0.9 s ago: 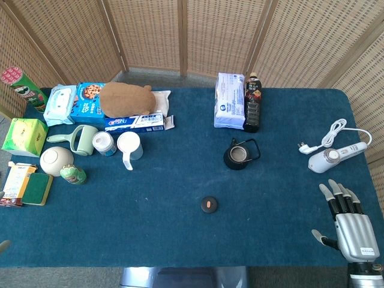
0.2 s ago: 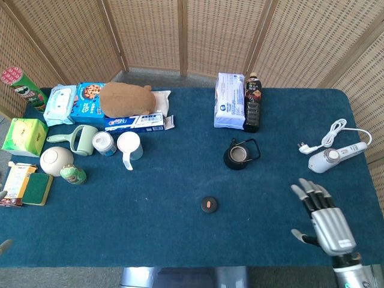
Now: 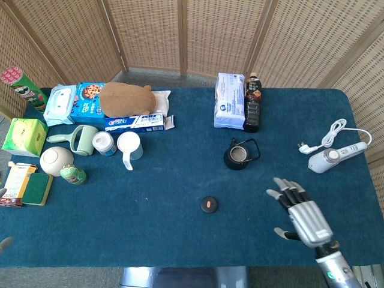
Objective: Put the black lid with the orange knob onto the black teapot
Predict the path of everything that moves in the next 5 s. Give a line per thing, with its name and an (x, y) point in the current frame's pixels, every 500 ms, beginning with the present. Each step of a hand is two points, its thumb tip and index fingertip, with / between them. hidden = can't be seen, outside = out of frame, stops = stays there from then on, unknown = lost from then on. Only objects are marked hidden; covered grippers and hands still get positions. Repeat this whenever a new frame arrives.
black lid with orange knob: (209, 205) (209, 205) (209, 205) (209, 205) (209, 205) (209, 205) (210, 206) (208, 207) (209, 199) (218, 175) (232, 155)
left robot hand: (11, 239)/(5, 190) (13, 236)/(8, 187) (13, 235)/(7, 186) (13, 234)/(7, 185) (13, 234)/(8, 184) (13, 234)/(8, 184) (13, 235)/(8, 185) (13, 235)/(7, 185) (13, 236)/(8, 185) (11, 233)/(6, 184) (11, 231)/(4, 181)
right robot hand: (275, 229)/(268, 191) (236, 227)/(222, 199) (221, 221)/(206, 195) (220, 217)/(205, 193) (218, 216)/(204, 192) (217, 214)/(204, 193) (216, 214)/(206, 196) (214, 215)/(204, 197) (215, 208)/(207, 188) (222, 185)/(217, 165) (235, 165)/(232, 145)

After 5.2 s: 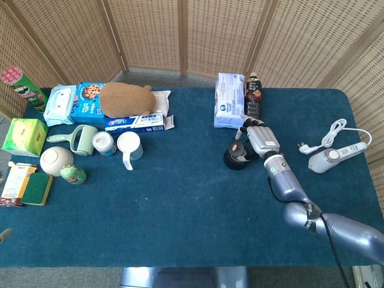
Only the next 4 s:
left robot hand: (11, 230)/(3, 180) (14, 229)/(9, 180) (15, 230)/(10, 180) stops
right robot hand: (239, 158)/(237, 138) (242, 159)/(240, 140) (244, 160)/(241, 142) (245, 160)/(242, 138) (244, 155)/(242, 125) (243, 150)/(243, 120) (243, 153)/(244, 123) (244, 154)/(244, 124) (242, 154)/(242, 121)

